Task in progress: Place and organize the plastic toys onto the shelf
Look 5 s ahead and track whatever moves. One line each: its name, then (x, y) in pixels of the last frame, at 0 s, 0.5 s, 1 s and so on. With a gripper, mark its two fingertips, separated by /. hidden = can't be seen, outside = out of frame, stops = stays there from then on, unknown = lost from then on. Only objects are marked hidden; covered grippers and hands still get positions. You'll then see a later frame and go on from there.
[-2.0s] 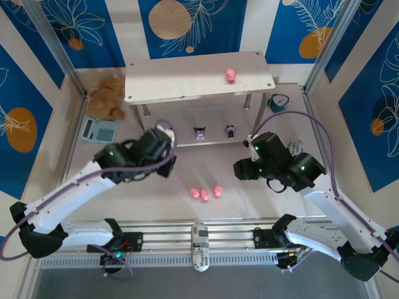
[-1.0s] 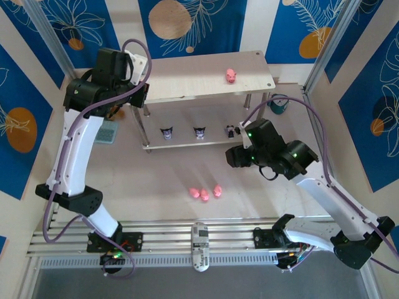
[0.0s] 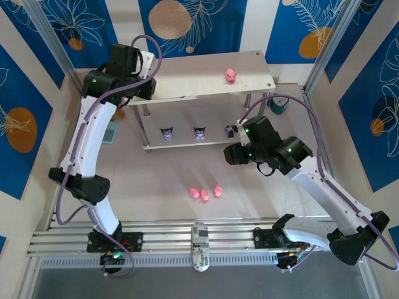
pink toy pig: (218, 191) (218, 191) (218, 191) (218, 191) (218, 191) (218, 191) hidden (256, 88) (259, 77) hidden hidden
robot's left gripper: (146, 84)/(151, 86) (143, 84)/(154, 87) (141, 81)/(153, 85) (130, 111)/(142, 115) (136, 143)/(146, 147) (135, 143)/(146, 148) (135, 144)/(146, 148) (142, 138)/(153, 143) stops
robot's right gripper: (228, 153)/(241, 149) (228, 153)/(241, 148) (228, 154)/(242, 149) (225, 180)/(239, 177) (215, 193)/(228, 191) (215, 193)/(221, 192) (221, 182)/(222, 182) (253, 105)/(253, 105) (261, 80)/(261, 80) (255, 79)/(255, 79) (250, 77)/(256, 76)

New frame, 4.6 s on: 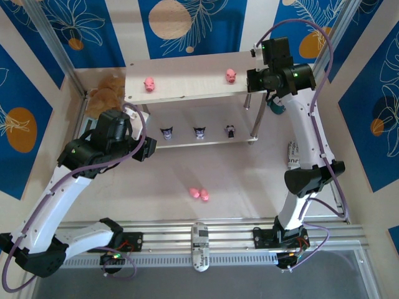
pink toy pig: (194, 192) (194, 192) (194, 192) (194, 192) (194, 192) (194, 192) hidden hidden hidden hidden (170, 106)
robot's left gripper: (143, 138)/(154, 142) (143, 138)/(154, 142) (143, 137)/(154, 142) (143, 137)/(154, 141) (158, 150)/(167, 155) (182, 185)/(191, 190) (187, 192)/(195, 194) (191, 192)/(198, 194) (195, 192)/(196, 192) (195, 169)/(196, 169) (166, 106)/(166, 107)
robot's right gripper: (254, 79)/(255, 79) (249, 77)/(256, 76) (251, 77)/(261, 75) (249, 77)/(264, 75) (268, 66)/(286, 64) (250, 134)/(265, 133) (248, 139)/(263, 138) (250, 140)/(265, 139) (252, 139)/(267, 138) (252, 139)/(267, 138) (241, 135)/(256, 133)

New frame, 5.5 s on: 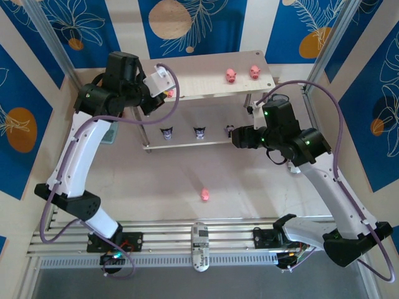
pink toy pig: (168, 92) (175, 84) (177, 85) (177, 85) (177, 84) stops
robot's left gripper: (164, 91)/(165, 92) (172, 83)/(172, 84) (174, 85)/(174, 85) (173, 84)/(173, 86) (171, 81)/(173, 87) (169, 76)/(172, 83) (168, 68)/(174, 80) (156, 59)/(169, 73) (155, 154)/(163, 159) (147, 162)/(156, 167) (140, 163)/(150, 168)
robot's right gripper: (235, 135)/(250, 132) (233, 135)/(248, 132) (233, 134)/(248, 131) (233, 134)/(249, 130) (234, 133)/(249, 130) (234, 134)/(249, 131) (234, 134)/(249, 131) (227, 154)/(241, 149) (217, 196)/(232, 192) (202, 197)/(216, 193) (202, 195)/(209, 193)

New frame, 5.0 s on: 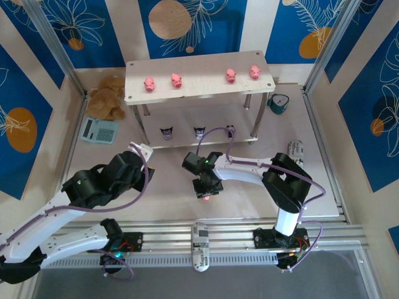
pink toy pig: (206, 194) hidden (208, 87) hidden hidden (206, 77) stops
robot's left gripper: (140, 163)/(150, 168) (142, 161)/(152, 166) (152, 148)/(162, 154) (151, 146)/(161, 152) (151, 146)/(161, 152) (149, 146)/(160, 152) (149, 146)/(160, 152) (126, 135)/(138, 139) (112, 125)/(125, 128) (120, 113)/(131, 115) (142, 84)/(147, 85)
robot's right gripper: (203, 195)/(209, 193) (203, 176)/(205, 175) (208, 88)/(211, 86) (211, 82)/(213, 81) (209, 82)/(212, 80) (204, 81)/(215, 77) (200, 79)/(214, 73) (246, 47)/(264, 43) (262, 87)/(278, 86) (282, 106)/(297, 108) (277, 109)/(291, 111)

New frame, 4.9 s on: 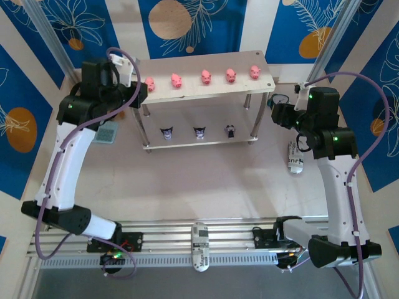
robot's left gripper: (141, 86)/(145, 87) (148, 91)/(151, 91) (147, 92)/(150, 93) (147, 92)/(150, 92) (146, 90)/(149, 90) (139, 88)/(143, 89) (105, 128)/(131, 131) (117, 152)/(139, 154) (121, 146)/(142, 148) (122, 143)/(144, 147) (122, 142)/(143, 145)
robot's right gripper: (277, 109)/(291, 111) (277, 109)/(291, 111) (277, 109)/(291, 110) (277, 109)/(291, 110) (277, 109)/(291, 110) (278, 109)/(292, 110) (273, 121)/(297, 127) (276, 134)/(300, 141) (260, 147)/(283, 150) (256, 147)/(277, 147) (255, 136)/(275, 137)

